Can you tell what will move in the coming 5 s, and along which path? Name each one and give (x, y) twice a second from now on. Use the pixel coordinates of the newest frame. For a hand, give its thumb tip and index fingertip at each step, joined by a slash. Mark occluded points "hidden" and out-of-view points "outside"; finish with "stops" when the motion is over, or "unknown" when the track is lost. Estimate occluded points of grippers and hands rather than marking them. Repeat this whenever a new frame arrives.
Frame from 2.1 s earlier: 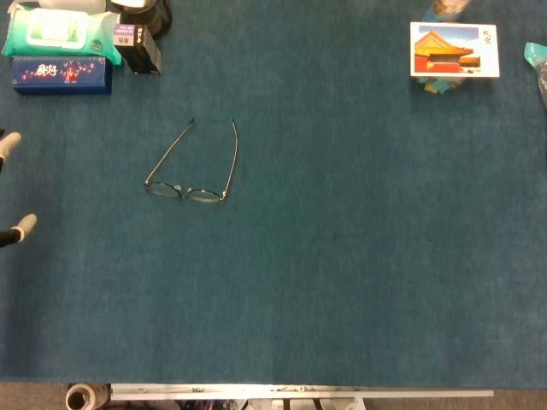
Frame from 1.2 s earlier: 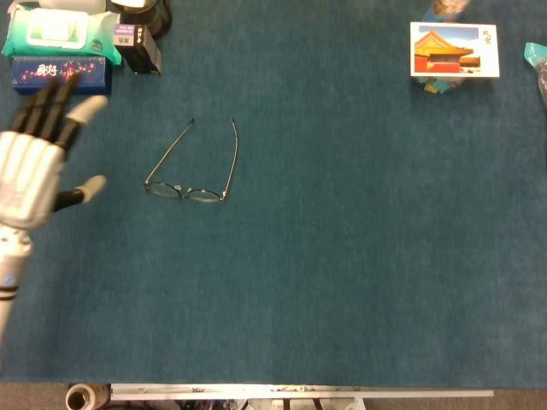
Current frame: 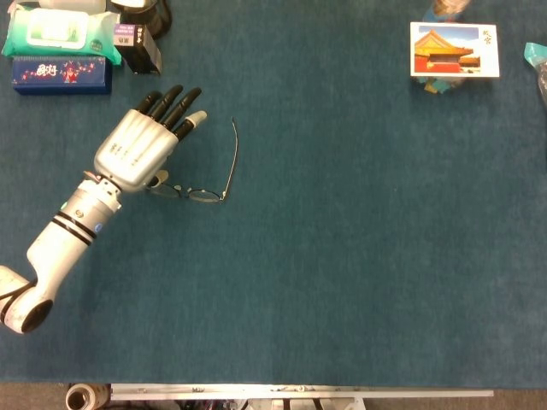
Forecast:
thin metal-framed eyeglasses: (193, 169) (193, 169) (178, 173) (175, 186) (175, 196) (175, 208) (174, 216) stops
white five-fingered robot hand: (165, 174)/(203, 114) (168, 175)/(208, 116) (153, 200)/(196, 144) (144, 229)/(186, 173) (143, 243)/(185, 184) (135, 255)/(174, 192) (101, 210)/(126, 138) (74, 184)/(87, 109) (117, 194)/(134, 122) (132, 208)/(154, 140) (139, 205)/(160, 136)

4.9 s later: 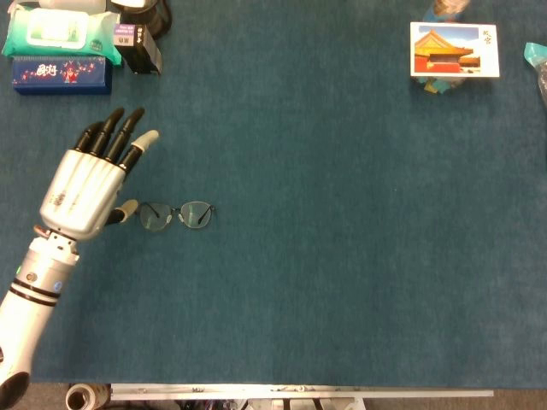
white five-fingered robot hand: (135, 203)/(156, 134) (157, 210)/(180, 143) (147, 216)/(171, 151) (145, 202)/(170, 144) (160, 196)/(185, 143) (182, 204)/(208, 152) (197, 215)/(224, 164) (210, 215)/(238, 166) (215, 216)/(242, 167) (171, 195)/(192, 140) (156, 196)/(175, 137)

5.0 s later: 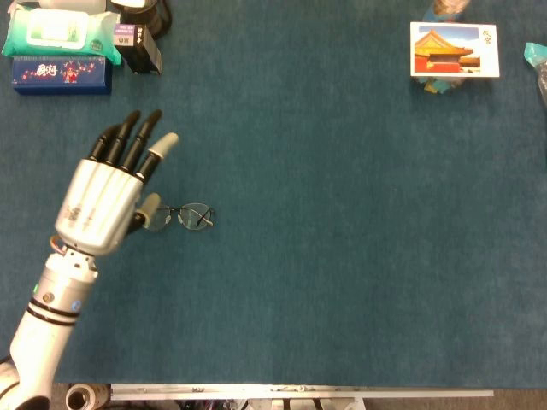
white five-fingered robot hand: (156, 196)/(175, 137) (210, 217)/(237, 160) (229, 217)/(258, 163) (214, 207)/(240, 152) (188, 203)/(206, 146) (174, 204)/(189, 148) (171, 210)/(186, 156) (171, 214)/(186, 160) (162, 208)/(174, 151) (102, 206)/(107, 141) outside

